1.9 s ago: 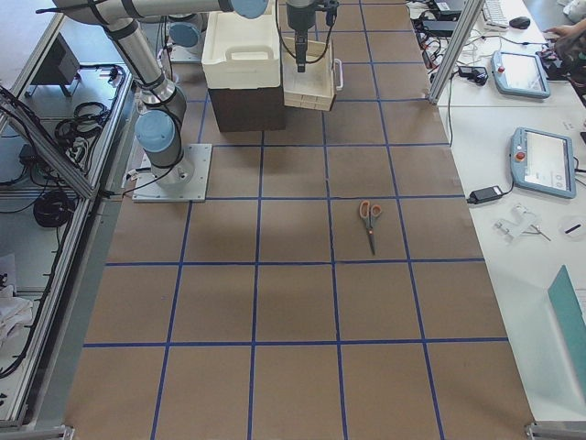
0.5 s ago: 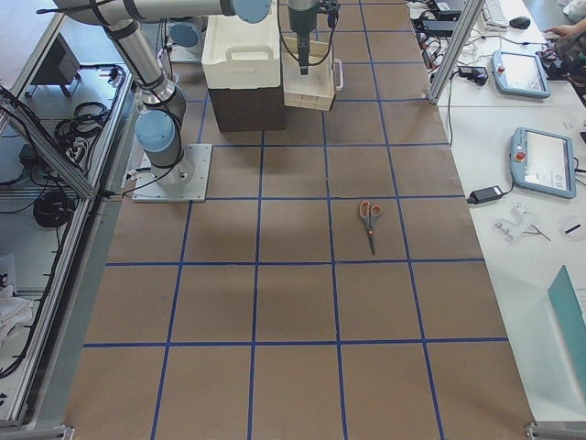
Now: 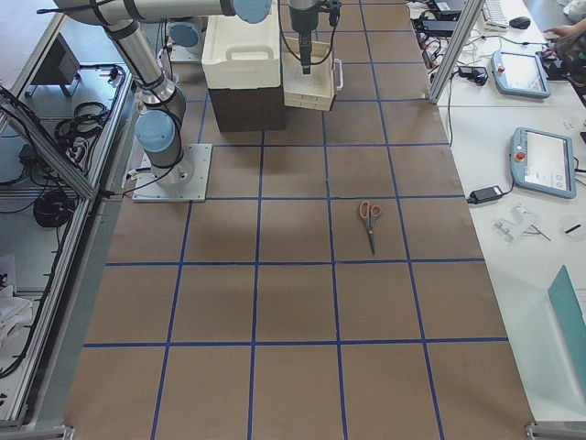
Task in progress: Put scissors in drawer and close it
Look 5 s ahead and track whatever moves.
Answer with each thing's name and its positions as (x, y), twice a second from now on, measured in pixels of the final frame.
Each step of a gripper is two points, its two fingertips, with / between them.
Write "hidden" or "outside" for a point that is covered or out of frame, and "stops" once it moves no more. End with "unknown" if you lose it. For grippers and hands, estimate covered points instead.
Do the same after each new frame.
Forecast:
robot's right gripper: (307, 55)/(307, 73) (309, 56)/(309, 75) (312, 63)/(316, 80) (318, 85)/(332, 102) (324, 121)/(345, 137) (336, 163)/(363, 173) (341, 193)/(367, 201) (344, 205)/(370, 211) (348, 212)/(375, 213) (352, 217)/(378, 216) (354, 221)/(381, 220)

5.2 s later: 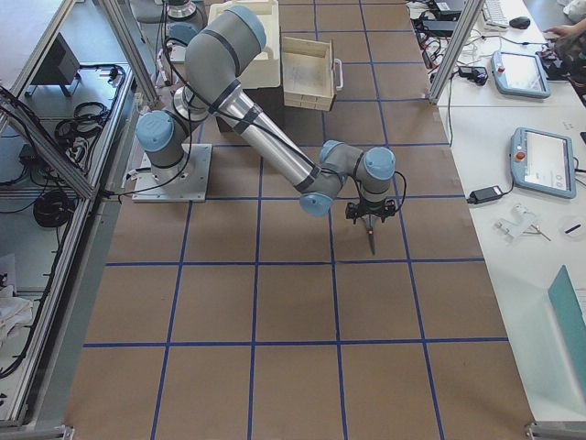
orange-handled scissors: (371, 223) (371, 223) (371, 223) (370, 225) (371, 226) (374, 221) (364, 186) (354, 151) (345, 119) (336, 88) (329, 69)
robot's right gripper: (355, 222)/(381, 221) (355, 223)/(381, 222) (354, 224)/(380, 223) (358, 227)/(376, 225) (366, 227)/(375, 226) (369, 223)/(378, 222) (360, 194)/(369, 193) (349, 151)/(358, 151) (341, 121)/(351, 121) (332, 91)/(341, 91) (322, 70)/(331, 71)

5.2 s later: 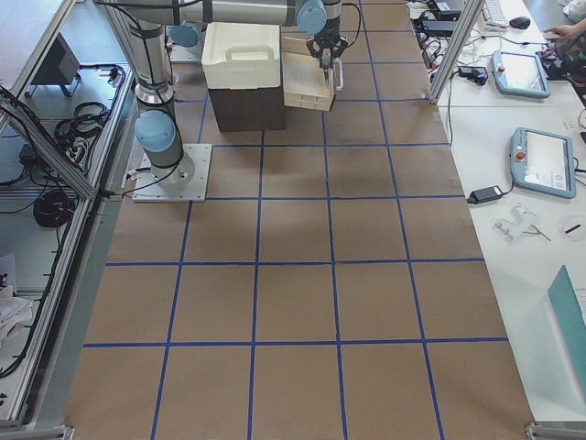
orange-handled scissors: (326, 63) (321, 60) (316, 58) (315, 67) (315, 74) stops
robot's left gripper: outside outside outside outside outside outside/(337, 3) (347, 21)/(351, 33) (357, 45)/(361, 59) (359, 63)/(364, 77) (357, 71)/(361, 85) (351, 77)/(355, 91)
robot's right gripper: (321, 66)/(330, 67) (316, 60)/(324, 59) (312, 61)/(319, 61) (311, 64)/(322, 64) (307, 53)/(329, 58) (317, 55)/(329, 67) (324, 59)/(329, 75) (312, 56)/(316, 73) stops

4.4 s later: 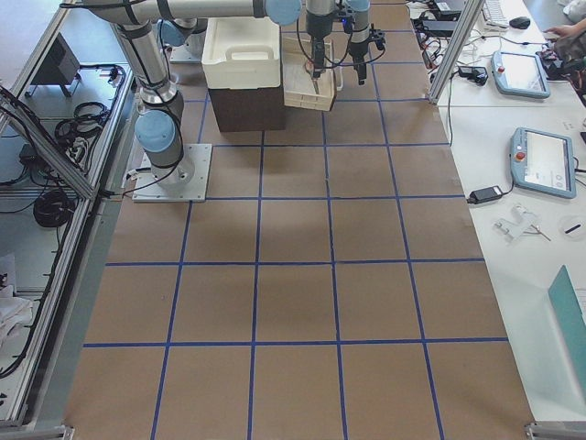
orange-handled scissors: (315, 74) (314, 74) (313, 74) (310, 73) (303, 71) (297, 70) hidden hidden hidden hidden hidden
wooden drawer with white handle: (309, 74) (309, 74) (309, 74) (305, 74) (300, 73) (294, 73) (282, 72) (269, 72) (261, 72) stops
robot's left gripper: (357, 69)/(362, 83) (353, 76)/(357, 89) (346, 78)/(350, 92) (341, 75)/(345, 89) (335, 71)/(338, 85) (326, 68)/(328, 83) (315, 65)/(317, 81) (301, 62)/(301, 78) (294, 61)/(293, 78) (311, 54)/(311, 70) (333, 26)/(334, 40)

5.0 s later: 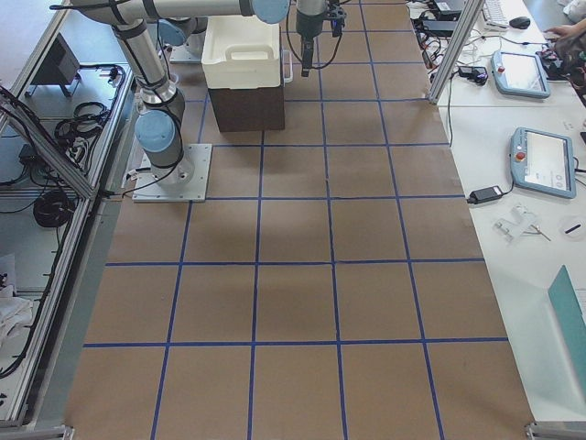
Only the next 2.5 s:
robot's left gripper: (335, 24)/(335, 38) (333, 7)/(335, 19) outside outside stops

